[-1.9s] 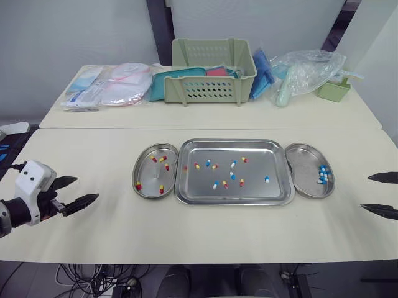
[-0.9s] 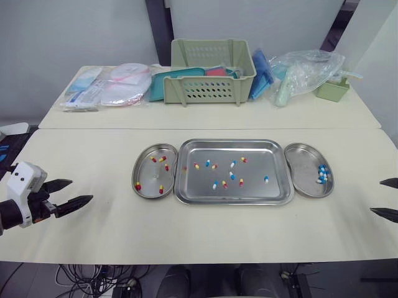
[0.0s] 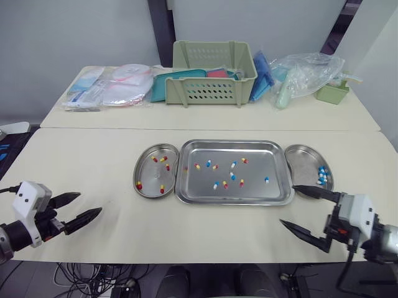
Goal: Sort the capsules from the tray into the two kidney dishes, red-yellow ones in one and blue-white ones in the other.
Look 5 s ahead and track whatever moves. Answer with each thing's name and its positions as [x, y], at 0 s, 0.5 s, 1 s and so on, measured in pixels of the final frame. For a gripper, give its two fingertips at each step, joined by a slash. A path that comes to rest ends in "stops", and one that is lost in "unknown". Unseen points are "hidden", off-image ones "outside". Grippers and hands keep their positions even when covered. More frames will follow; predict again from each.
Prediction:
red-yellow capsule: [198, 166] [198, 166] [199, 166] [198, 166] [199, 166] [199, 166] [186, 160] [172, 154] [161, 169] [161, 181] [167, 183]
left gripper: [81, 194]/[103, 208] [116, 178]/[131, 201] [151, 163]/[160, 194] [198, 148]/[203, 173] [197, 151]/[198, 168] [203, 159]/[201, 171] [188, 155]/[187, 163] [173, 150]/[173, 155] [160, 160]/[162, 167] [145, 160]/[152, 172] [85, 178]/[102, 186]
right gripper: [292, 187]/[279, 219] [280, 191]/[268, 222] [269, 194]/[257, 225] [264, 194]/[252, 223] [265, 192]/[251, 222] [264, 193]/[251, 223] [260, 194]/[248, 225] [256, 194]/[245, 226] [249, 195]/[240, 229] [246, 194]/[238, 228] [305, 181]/[292, 209]

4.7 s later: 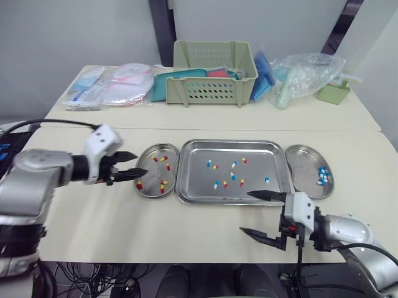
left gripper: [138, 156]/[149, 171] [75, 191]/[96, 200] [68, 209]/[92, 221] [101, 205]/[120, 226] [168, 198]/[182, 227] [175, 191]/[190, 218] [177, 189]/[194, 215] [178, 189]/[196, 215] stops
right gripper: [246, 193]/[239, 227] [337, 185]/[322, 210] [387, 192]/[369, 213] [393, 195]/[375, 216] [380, 201]/[365, 226] [316, 179]/[307, 209] [247, 169]/[242, 190] [224, 171]/[219, 188] [218, 173]/[217, 189] [214, 175]/[219, 190] [212, 177]/[219, 190]

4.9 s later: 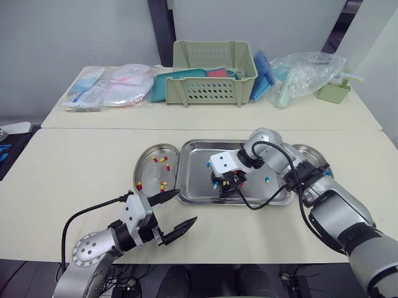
blue-white capsule: [216, 185] [215, 185] [217, 184] [248, 179] [312, 172] [328, 182] [329, 191] stops
left gripper: [181, 190]/[198, 217] [182, 190]/[199, 217] [182, 189]/[199, 217] [184, 189]/[199, 218] [188, 194]/[202, 225] [187, 191]/[201, 221] [142, 190]/[161, 213] [74, 197]/[100, 210] [86, 202]/[111, 216] [127, 199]/[149, 217] [169, 196]/[187, 219]
right gripper: [211, 176]/[220, 191] [212, 181]/[218, 188] [216, 182]/[218, 186] [247, 176]/[248, 181] [313, 170]/[311, 175] [333, 170]/[325, 182] [351, 176]/[333, 199] [369, 195]/[354, 219] [361, 197]/[346, 222] [332, 188]/[320, 215] [302, 178]/[294, 209]

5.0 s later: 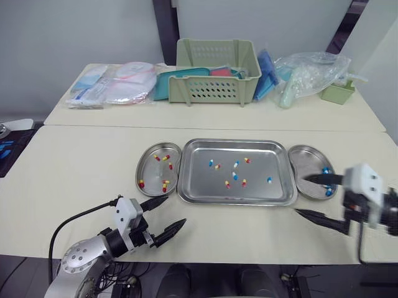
blue-white capsule: [211, 163] [210, 163] [209, 163] [207, 163] [205, 163] [220, 163] [259, 169] [292, 180] [311, 184] [309, 180] [308, 181]
left gripper: [169, 196]/[187, 219] [173, 193]/[192, 215] [175, 193]/[193, 215] [174, 194]/[193, 215] [175, 194]/[193, 216] [177, 195]/[194, 220] [182, 196]/[196, 227] [186, 197]/[198, 231] [180, 191]/[194, 224] [132, 190]/[151, 212] [78, 202]/[101, 215]
right gripper: [302, 178]/[294, 209] [213, 153]/[205, 168] [211, 155]/[208, 164] [208, 158]/[203, 166] [205, 160]/[202, 164] [220, 159]/[219, 164] [262, 162]/[259, 168] [301, 169]/[294, 175] [329, 172]/[316, 183] [350, 183]/[331, 203] [368, 203]/[353, 227]

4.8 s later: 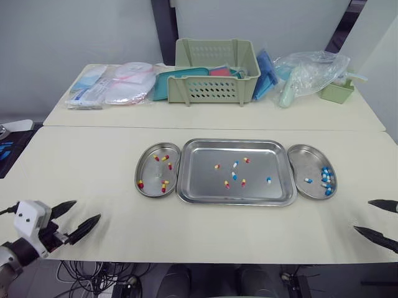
left gripper: [77, 201]/[101, 214] [79, 202]/[103, 217] [84, 200]/[108, 214] [84, 200]/[107, 215] [124, 180]/[146, 197] [165, 161]/[186, 179] [194, 153]/[213, 172] [208, 162]/[220, 181] [219, 170]/[228, 188] [225, 175]/[235, 191] [228, 178]/[235, 190]
right gripper: [368, 202]/[353, 226] [368, 204]/[353, 228] [363, 203]/[349, 228] [356, 204]/[342, 229] [327, 200]/[314, 226] [299, 197]/[285, 223] [282, 196]/[268, 222] [283, 197]/[268, 224] [283, 198]/[267, 224] [281, 197]/[265, 223] [280, 197]/[264, 221]

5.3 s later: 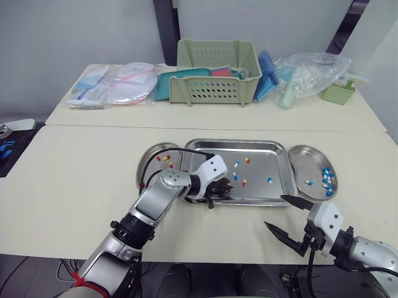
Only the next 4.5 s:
red-yellow capsule: [229, 184] [188, 166] [165, 164] [155, 172] stops
left gripper: [231, 181]/[234, 188] [187, 163]/[191, 169] [161, 153]/[170, 161] [146, 150]/[162, 161] [113, 168]/[134, 180] [71, 202]/[96, 213] [65, 210]/[92, 220] [68, 205]/[93, 216] [84, 203]/[110, 216] [156, 171]/[178, 189]
right gripper: [280, 196]/[264, 221] [266, 196]/[254, 226] [257, 196]/[248, 228] [252, 195]/[243, 226] [295, 194]/[282, 223] [364, 196]/[347, 219] [371, 201]/[355, 224] [327, 206]/[315, 235] [290, 198]/[277, 227] [289, 203]/[275, 230]

